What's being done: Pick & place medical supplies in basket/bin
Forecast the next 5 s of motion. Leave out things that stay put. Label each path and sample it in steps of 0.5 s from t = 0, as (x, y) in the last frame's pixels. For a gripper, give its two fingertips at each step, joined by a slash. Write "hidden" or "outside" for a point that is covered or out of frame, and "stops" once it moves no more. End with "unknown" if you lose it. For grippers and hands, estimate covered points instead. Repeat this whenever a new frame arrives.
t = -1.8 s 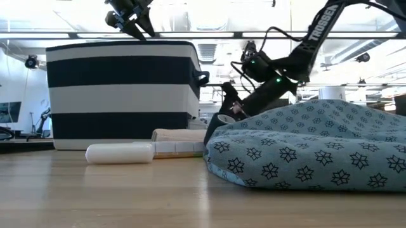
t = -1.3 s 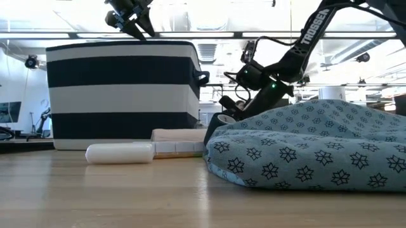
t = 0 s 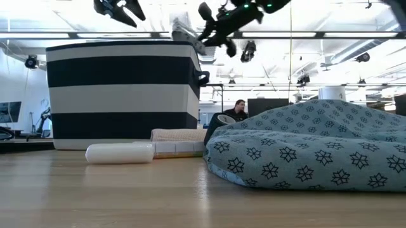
robot's left gripper: (135, 24)/(143, 18) (123, 24)/(131, 18) (109, 17)/(110, 2) (42, 31)/(30, 11) outside outside outside outside outside outside (141, 27)/(148, 20)
robot's right gripper: (194, 43)/(196, 46) (170, 64)/(176, 70) (186, 36)/(194, 41) (199, 38)/(207, 42) (199, 39)/(207, 43) (198, 39)/(207, 43) (199, 49)/(208, 53) (197, 49)/(206, 53) (207, 18)/(215, 24) (214, 14)/(222, 20) (214, 15)/(223, 22)

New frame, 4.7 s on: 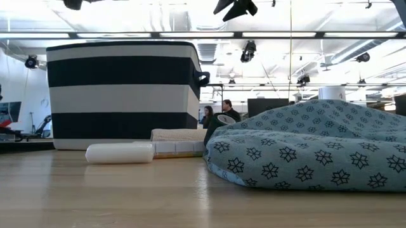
robot's left gripper: outside (144, 45)/(150, 42) (145, 58)/(151, 61) (132, 35)/(140, 33) (123, 10)/outside (120, 1)/outside (132, 15)/outside (157, 43)/(162, 29) (155, 28)/(160, 11) outside outside
robot's right gripper: (214, 14)/(222, 21) (218, 19)/(227, 26) (218, 21)/(227, 28) (225, 28)/(232, 34) (226, 33)/(232, 40) (225, 38)/(231, 45) (222, 34)/(228, 41) (229, 38)/(232, 45) (236, 45)/(238, 51) (247, 62)/(243, 73) (218, 54)/(213, 68)

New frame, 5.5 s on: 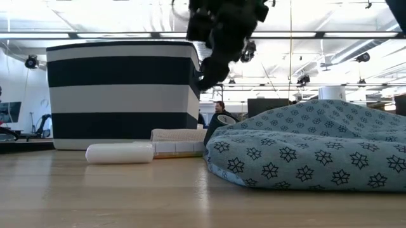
rainbow pill organizer: (180, 149) (180, 149) (181, 149) (182, 147) (187, 142) (192, 137) (213, 30) (185, 2) hidden hidden hidden
dark green tape roll: (221, 132) (221, 132) (221, 133) (221, 135) (221, 137) (222, 139) stops
blue patterned hospital gown: (311, 148) (311, 148) (311, 148) (311, 148) (311, 148) (311, 148) (318, 156) stops
robot's left gripper: outside outside outside outside outside outside outside outside outside (99, 0)/outside outside
robot's right gripper: (208, 82)/(203, 94) (187, 117)/(180, 120) (181, 147)/(171, 142) (177, 148)/(178, 138) (176, 161)/(180, 155) (185, 147)/(188, 146) (187, 25)/(190, 31) outside (155, 38)/(161, 46) (158, 9)/(167, 24) (194, 32)/(203, 46)

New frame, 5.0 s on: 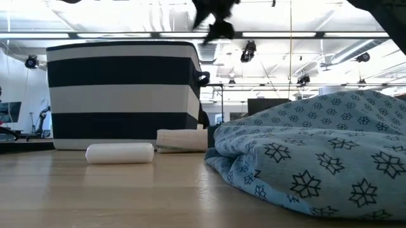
beige bandage roll: (183, 141) (183, 141) (183, 141) (183, 141) (183, 141) (183, 141) (183, 141) (180, 140) (177, 140) (174, 140) (173, 97)
robot's left gripper: outside outside outside outside outside outside outside outside outside (116, 5)/outside (115, 3)/outside
robot's right gripper: (194, 32)/(203, 46) (241, 79)/(244, 87) (270, 96)/(276, 100) (249, 92)/(264, 97) (241, 89)/(255, 96) (239, 88)/(248, 93) (213, 94)/(218, 92) (204, 113)/(204, 107) (209, 137)/(213, 130) (197, 151)/(202, 145) (207, 140)/(209, 138)

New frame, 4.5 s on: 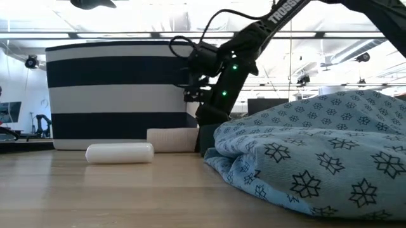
beige bandage roll: (174, 140) (173, 97) (172, 54) (171, 11) hidden hidden hidden hidden hidden hidden hidden
robot's left gripper: (116, 5)/outside (115, 3)/outside (116, 3)/outside outside outside (115, 2)/outside (53, 7)/outside outside outside outside outside
robot's right gripper: (197, 151)/(202, 145) (207, 140)/(209, 138) (217, 57)/(219, 59) (172, 19)/(175, 23) (158, 48)/(168, 56) (189, 19)/(199, 30) (219, 34)/(230, 46) (220, 40)/(231, 51) (220, 40)/(230, 50) (222, 43)/(230, 51) (223, 45)/(230, 51)

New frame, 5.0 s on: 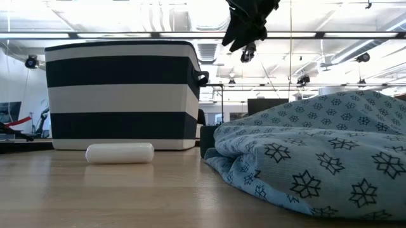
robot's left gripper: outside outside (117, 16)/(124, 13) (124, 38)/(129, 27) (80, 9)/outside outside (17, 115)/outside outside outside outside outside
robot's right gripper: (223, 45)/(230, 51) (231, 28)/(236, 34) (232, 30)/(238, 36) (229, 54)/(237, 59) (228, 63)/(232, 67) (233, 76)/(234, 80) (241, 74)/(240, 78) (241, 74)/(240, 78) (237, 73)/(237, 77) (233, 72)/(233, 76) (232, 72)/(233, 76)

